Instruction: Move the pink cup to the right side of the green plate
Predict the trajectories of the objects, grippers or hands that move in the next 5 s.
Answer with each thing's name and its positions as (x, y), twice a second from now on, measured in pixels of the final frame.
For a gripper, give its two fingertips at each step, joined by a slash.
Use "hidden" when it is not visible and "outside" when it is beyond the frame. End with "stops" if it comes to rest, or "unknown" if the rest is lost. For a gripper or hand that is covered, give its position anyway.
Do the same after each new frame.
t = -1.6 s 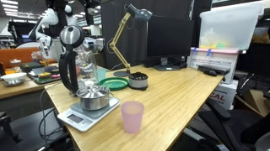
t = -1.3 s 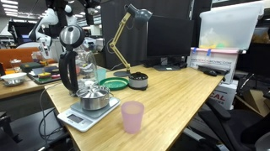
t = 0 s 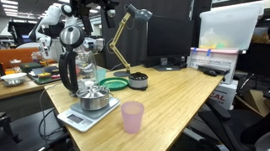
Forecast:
gripper: (111, 28)/(90, 32) (111, 28)/(90, 32) (115, 53)/(98, 53) (128, 75)/(113, 72) (129, 75)/(114, 72) (129, 75)/(114, 72) (125, 85)/(116, 80) (136, 92)/(130, 86) (135, 100)/(129, 93) (130, 114)/(126, 106) (129, 117)/(126, 110)

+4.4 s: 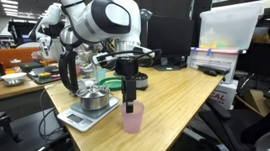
pink plastic cup: (132, 117) (132, 117) (132, 117) (139, 117) (140, 98) (139, 75) (130, 66) (121, 65) (121, 65) (120, 66) (118, 72)
gripper: (129, 112)/(125, 104) (129, 117)/(126, 109) (130, 115)/(129, 112) (136, 114)/(136, 114) (150, 99)/(149, 99) (143, 76)/(143, 76) (124, 61)/(124, 61) (120, 65)/(120, 65) (120, 65)/(120, 65) (120, 64)/(120, 64) (117, 71)/(117, 71)

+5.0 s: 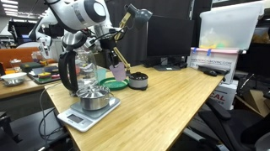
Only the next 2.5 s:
pink plastic cup: (118, 72) (119, 79) (116, 87) (116, 89) stops
gripper: (117, 71)/(117, 71) (117, 78)/(117, 77) (114, 85)/(114, 85) (115, 86)/(113, 85) (116, 85)/(113, 84) (127, 73)/(119, 73)

